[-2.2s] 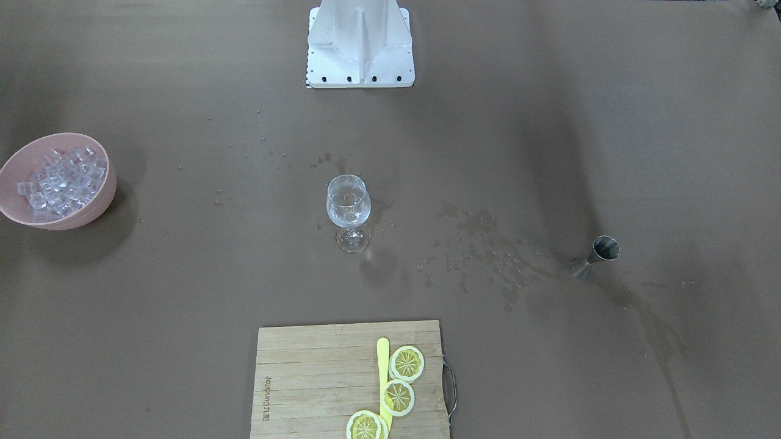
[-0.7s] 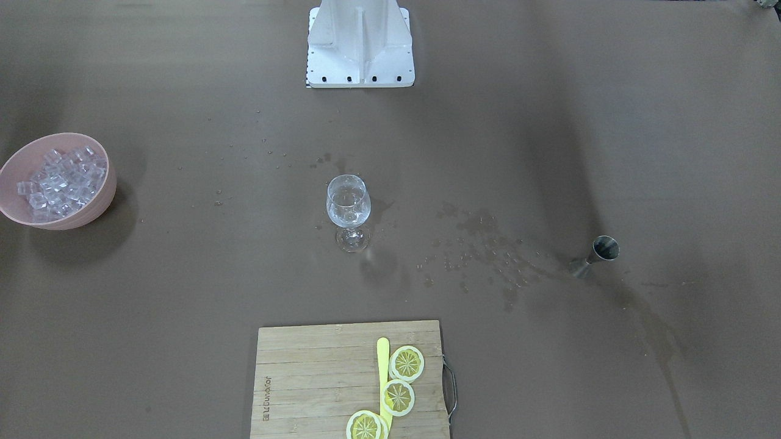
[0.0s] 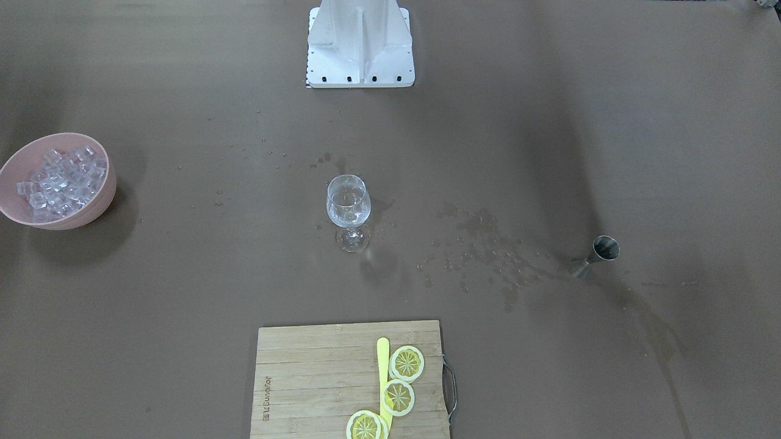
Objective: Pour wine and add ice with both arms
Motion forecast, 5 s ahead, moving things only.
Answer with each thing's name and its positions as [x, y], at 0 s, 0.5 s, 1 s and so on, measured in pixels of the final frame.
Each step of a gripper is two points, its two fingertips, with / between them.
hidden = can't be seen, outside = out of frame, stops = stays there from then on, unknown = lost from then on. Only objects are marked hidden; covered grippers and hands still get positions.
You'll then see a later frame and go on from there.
robot's left gripper: outside outside outside outside outside [742, 179]/[690, 177] [662, 185]/[619, 186] [625, 189]/[584, 194] [605, 202]/[565, 210] [590, 220]/[551, 229] [596, 225]/[557, 235]

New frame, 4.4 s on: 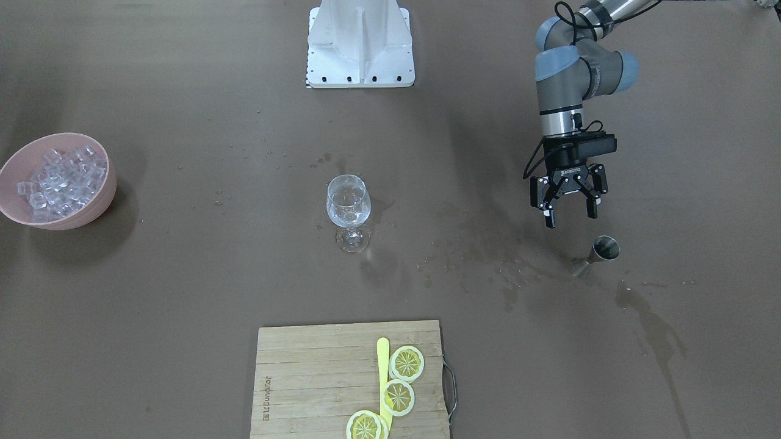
steel jigger: [596, 256] [596, 256] [596, 256] [596, 256] [596, 256] [596, 256] [596, 256] [598, 256] [600, 256] [594, 246] [579, 225]
robot's left gripper: [592, 218]/[552, 226] [593, 225]/[554, 235] [608, 230]/[568, 242] [609, 248]/[570, 262] [620, 257]/[581, 272] [620, 260]/[584, 275] [619, 262]/[585, 277] [616, 264]/[584, 279] [610, 271]/[593, 279] [610, 272]/[602, 275] [600, 251]/[590, 254]

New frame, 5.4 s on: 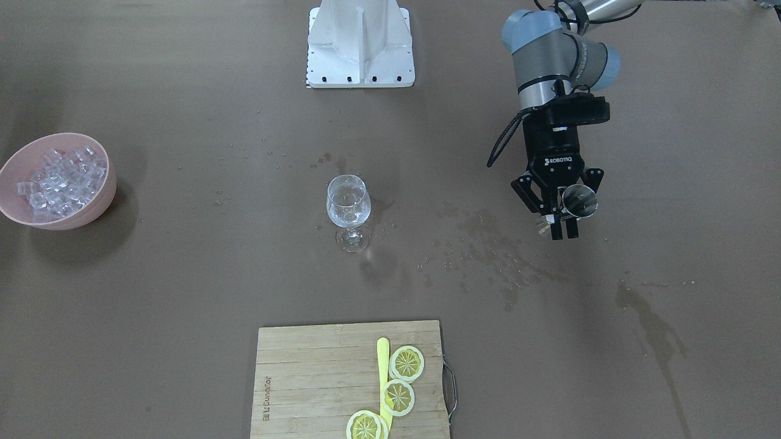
steel jigger: [567, 210] [499, 194] [443, 178] [410, 160] [377, 143] [367, 139] [361, 139] stops
robot's left gripper: [573, 239]/[560, 240] [504, 229]/[492, 229] [441, 204]/[429, 202] [402, 180]/[391, 177] [378, 167]/[368, 164] [365, 161]/[355, 158] [366, 163]/[356, 159] [364, 161]/[354, 157] [374, 163]/[364, 160] stops

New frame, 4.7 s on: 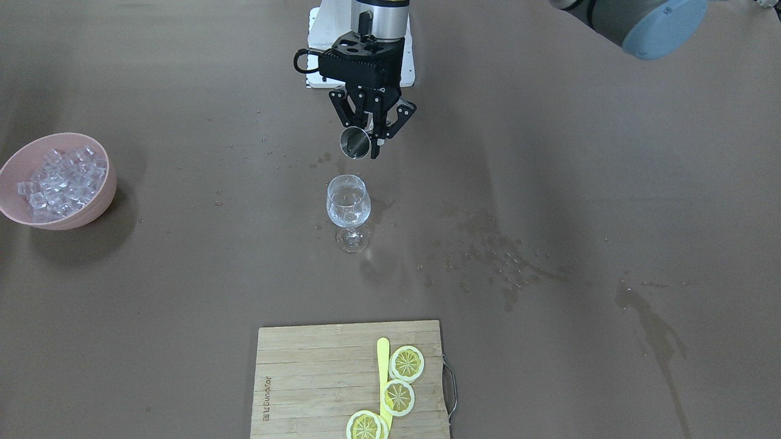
steel jigger: [359, 139] [360, 141] [362, 143] [366, 139] [370, 133] [373, 128] [375, 125] [382, 126] [390, 127] [416, 136] [463, 152]
robot's left gripper: [374, 157]/[364, 155] [381, 157]/[371, 154] [384, 157]/[374, 154] [386, 153]/[377, 150] [396, 143]/[387, 140] [394, 139]/[385, 136] [399, 135]/[390, 133] [399, 132]/[390, 130] [404, 133]/[395, 130] [419, 137]/[409, 135] [468, 167]/[456, 166]

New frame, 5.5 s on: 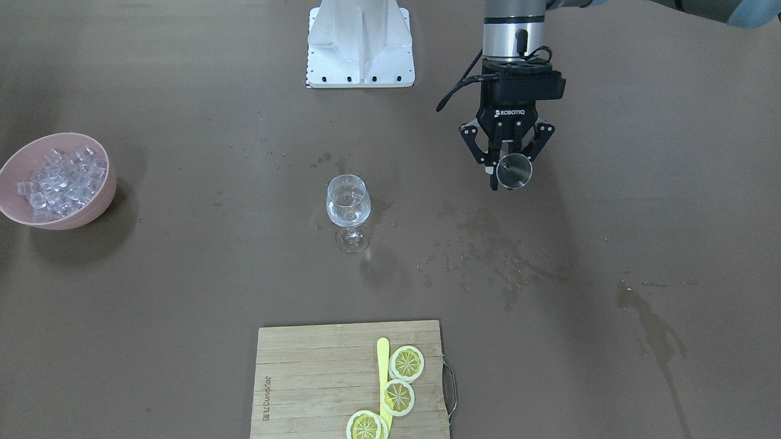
steel jigger: [511, 168] [512, 176] [513, 183] [512, 185] [508, 183] [504, 181] [502, 183] stops
robot's left gripper: [518, 194]/[507, 194] [527, 205]/[517, 208] [515, 208]/[506, 210] [516, 210]/[508, 212] [512, 204]/[504, 206] [509, 202]/[500, 204] [506, 202]/[498, 204] [507, 203]/[499, 205] [513, 202]/[496, 205] [519, 194]/[485, 201] [527, 178]/[487, 185]

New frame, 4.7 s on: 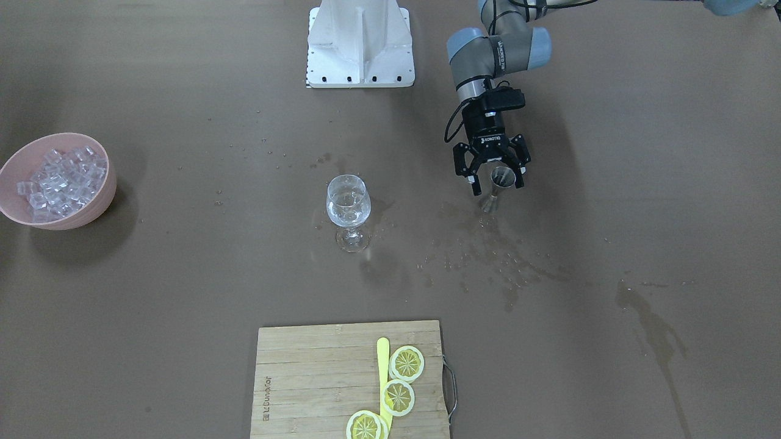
robot's left gripper: [520, 189]/[481, 196] [531, 172]/[490, 178] [527, 149]/[482, 152] [530, 145]/[483, 147] [557, 159]/[507, 161] [595, 168]/[543, 171] [616, 172]/[563, 174] stops
robot's right gripper: outside outside outside outside outside [6, 152]/outside [48, 160]/outside [78, 168]/[30, 183] [82, 173]/[37, 187] [82, 176]/[41, 189] [80, 178]/[46, 188]

